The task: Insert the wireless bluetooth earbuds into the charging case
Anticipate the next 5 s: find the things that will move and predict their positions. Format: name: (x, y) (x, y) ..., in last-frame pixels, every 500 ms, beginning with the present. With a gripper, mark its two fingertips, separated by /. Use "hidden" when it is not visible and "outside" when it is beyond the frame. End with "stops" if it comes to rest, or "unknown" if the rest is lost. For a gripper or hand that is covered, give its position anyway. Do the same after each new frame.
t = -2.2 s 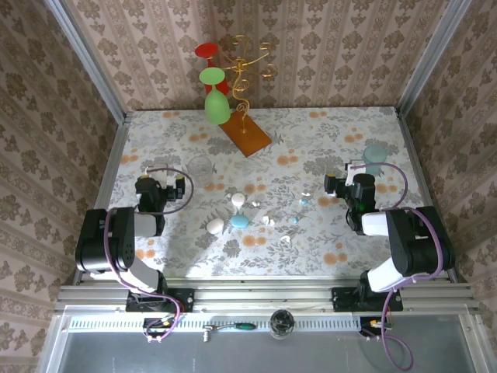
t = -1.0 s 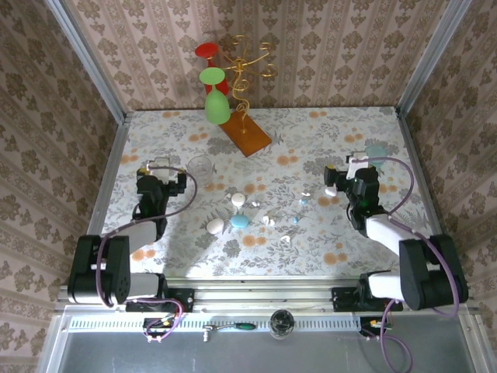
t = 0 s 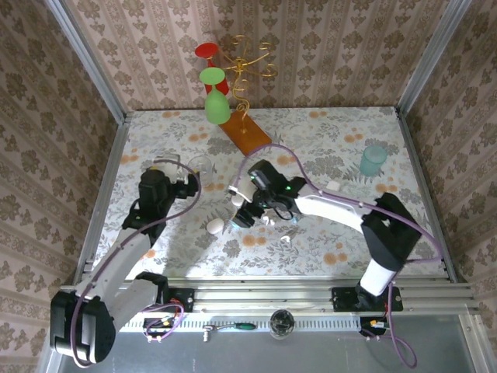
blue charging case: (240, 221) (240, 221) (240, 221) (245, 221) (258, 204) (274, 175) (270, 170) (266, 165) (265, 163) (272, 174) (273, 174)
robot's left gripper: (163, 168)/(193, 171) (148, 175)/(178, 173) (149, 176)/(179, 174) (150, 176)/(180, 175) (178, 163)/(207, 169) (234, 170)/(258, 185) (251, 161)/(269, 172) (262, 161)/(271, 167) (259, 163)/(262, 166) (270, 174)/(271, 176) (272, 175)/(272, 176)
robot's right gripper: (236, 217)/(246, 196) (237, 222)/(246, 208) (233, 228)/(241, 213) (235, 226)/(241, 216) (255, 189)/(265, 186) (271, 166)/(277, 171) (267, 159)/(271, 164) (265, 160)/(269, 164) (268, 157)/(277, 162) (276, 173)/(279, 168) (276, 175)/(277, 173)

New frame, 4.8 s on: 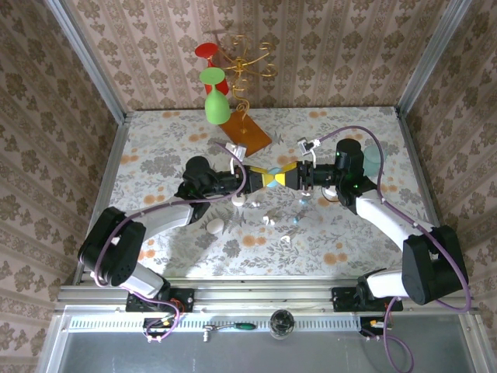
blue charging case: (273, 176) (273, 169) (275, 164) (275, 165) (276, 166) (275, 168) (275, 171) (274, 176) (271, 185) stops
robot's left gripper: (272, 175)/(272, 177) (271, 169)/(273, 174) (252, 157)/(265, 177) (263, 157)/(275, 178) (275, 165)/(280, 180) (277, 163)/(282, 176) (279, 165)/(282, 175) (274, 177)/(276, 186) (273, 185)/(273, 195) (272, 189)/(272, 198) (272, 191)/(272, 200)
robot's right gripper: (276, 176)/(277, 173) (276, 169)/(277, 168) (280, 163)/(281, 165) (282, 166)/(282, 170) (281, 165)/(282, 169) (281, 165)/(281, 169) (281, 166)/(282, 171) (288, 166)/(299, 169) (274, 196)/(290, 172) (275, 189)/(292, 167) (277, 180)/(296, 162)

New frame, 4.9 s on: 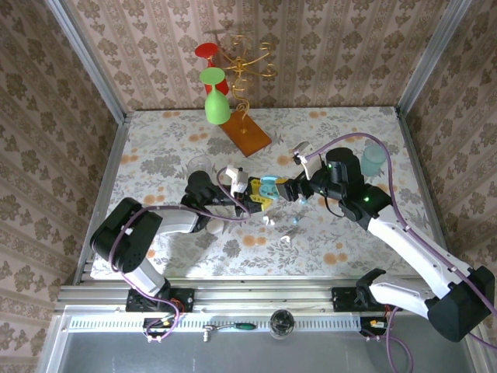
blue charging case: (269, 187) (269, 186) (262, 182) (261, 183) (261, 183) (261, 183) (262, 183) (260, 181) (259, 179) (255, 173) (251, 170)
blue earbud: (304, 201) (304, 201) (304, 201) hidden hidden hidden (303, 201) hidden (294, 210) (298, 210) (300, 210)
robot's left gripper: (272, 190)/(272, 200) (270, 188)/(270, 198) (263, 185)/(264, 194) (263, 185)/(264, 195) (263, 185)/(264, 195) (263, 185)/(264, 195) (263, 185)/(264, 195) (261, 183)/(263, 192) (261, 181)/(264, 190) (255, 175)/(259, 184) (252, 173)/(256, 182)
robot's right gripper: (277, 180)/(296, 162) (286, 178)/(307, 159) (305, 183)/(319, 187) (298, 199)/(307, 205) (299, 198)/(306, 204) (302, 197)/(306, 201) (302, 197)/(305, 199) (306, 185)/(311, 186) (293, 179)/(298, 177) (299, 179)/(308, 178) (301, 201)/(311, 204)

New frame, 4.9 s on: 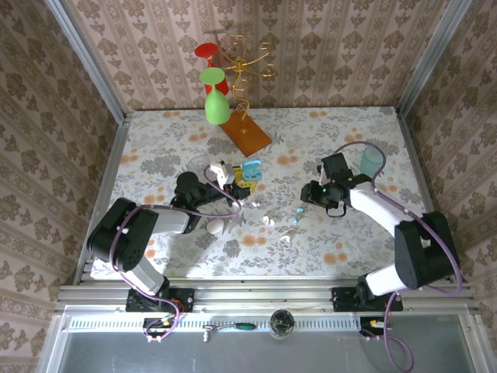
blue charging case: (252, 170) (251, 172) (250, 173) (250, 174) (238, 169) (230, 167) (226, 165) (226, 166) (235, 173) (250, 182) (257, 187)
blue earbud: (300, 210) (300, 210) (299, 211) (297, 212) (299, 214) hidden hidden hidden hidden (266, 188) (263, 190)
robot's left gripper: (252, 173)/(256, 181) (252, 174)/(256, 183) (252, 177)/(255, 185) (251, 177)/(255, 185) (239, 172)/(243, 181) (227, 166)/(232, 174) (227, 167)/(232, 175) (227, 168)/(233, 176) (235, 175)/(239, 183) (252, 185)/(254, 194) (259, 189)/(261, 199)
robot's right gripper: (303, 197)/(313, 200) (294, 199)/(306, 202) (292, 200)/(302, 202) (292, 208)/(302, 210) (294, 206)/(307, 204) (297, 211)/(305, 207) (296, 212)/(303, 208) (299, 211)/(304, 209) (298, 197)/(302, 196) (274, 182)/(277, 180) (265, 191)/(267, 189)

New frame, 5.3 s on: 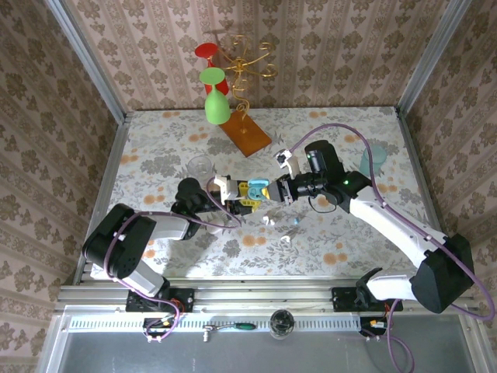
blue charging case: (258, 189) (258, 189) (251, 183) (250, 182) (250, 181) (248, 180) (249, 180) (249, 180) (250, 180) (257, 178) (270, 176)
blue earbud: (261, 191) (260, 192) (255, 186) (254, 185) (254, 184) (252, 183) (253, 183) (253, 183) (254, 183) (261, 181) (275, 179)
blue earbud: (296, 221) (296, 221) (296, 221) (296, 221) (296, 221) hidden (291, 227) (291, 227) (291, 226) hidden (285, 183)
robot's left gripper: (259, 191)/(261, 201) (259, 191)/(261, 201) (253, 184)/(255, 194) (251, 181)/(253, 191) (252, 182)/(254, 192) (251, 181)/(253, 191) (250, 181)/(253, 191) (250, 181)/(253, 191) (250, 181)/(253, 191) (258, 179)/(262, 188) (269, 176)/(274, 185)
robot's right gripper: (264, 191)/(266, 190) (262, 192)/(269, 188) (289, 189)/(300, 186) (287, 209)/(300, 210) (286, 211)/(298, 213) (284, 225)/(295, 227) (287, 220)/(297, 221) (287, 222)/(294, 223) (288, 222)/(292, 223) (293, 204)/(297, 204) (287, 181)/(291, 180)

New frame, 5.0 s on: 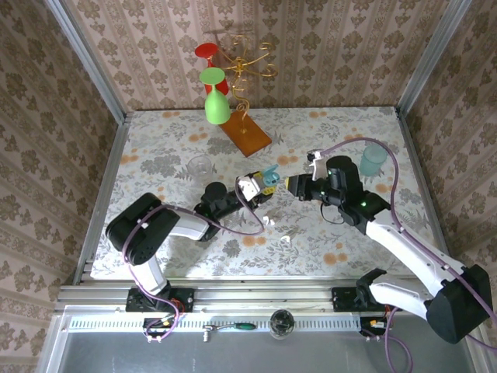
blue charging case: (270, 176) (275, 176) (273, 175) (271, 173) (269, 172) (270, 176) (272, 180) (276, 180) (283, 178) (289, 175) (280, 173)
blue earbud: (285, 183) hidden hidden hidden (266, 176) hidden hidden hidden hidden hidden hidden
robot's left gripper: (269, 176)/(275, 185) (274, 176)/(280, 185) (275, 176)/(281, 185) (274, 174)/(280, 182) (269, 173)/(275, 181) (270, 179)/(275, 188) (270, 178)/(275, 187) (274, 177)/(279, 187) (275, 176)/(279, 186) (262, 171)/(275, 195) (243, 179)/(260, 204)
robot's right gripper: (287, 180)/(291, 180) (273, 177)/(277, 176) (271, 176)/(275, 175) (270, 175)/(277, 174) (275, 173)/(286, 171) (271, 164)/(290, 162) (280, 173)/(296, 175) (275, 177)/(280, 183) (277, 176)/(278, 178) (293, 172)/(295, 174) (282, 170)/(285, 172)

